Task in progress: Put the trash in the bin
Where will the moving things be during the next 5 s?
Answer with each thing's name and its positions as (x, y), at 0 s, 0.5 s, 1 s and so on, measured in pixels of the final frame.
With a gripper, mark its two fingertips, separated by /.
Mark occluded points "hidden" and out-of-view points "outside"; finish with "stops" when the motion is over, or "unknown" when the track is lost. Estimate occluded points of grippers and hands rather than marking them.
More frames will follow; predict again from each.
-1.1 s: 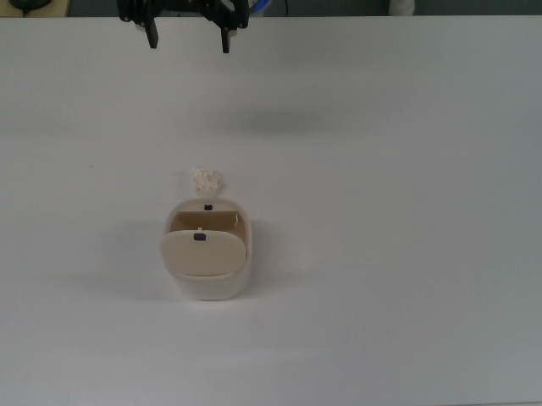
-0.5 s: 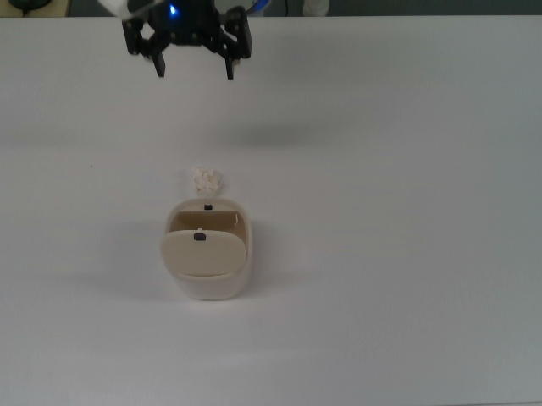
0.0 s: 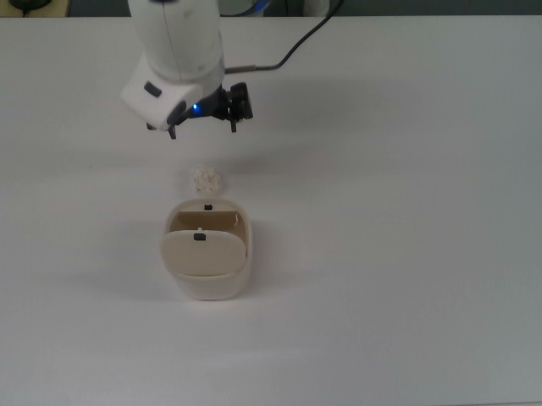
crumpled white paper ball: (207, 181) (207, 181) (207, 181) (200, 174) (188, 165) (185, 173) hidden hidden hidden hidden hidden
gripper: (176, 134)/(231, 128) (174, 166)/(224, 160) (178, 183)/(222, 177) (184, 182)/(215, 178) (169, 156)/(199, 153) (167, 182)/(200, 179) (175, 231)/(212, 230) (164, 230)/(224, 230) (169, 158)/(227, 157) (147, 82)/(212, 82) (132, 57)/(197, 59)

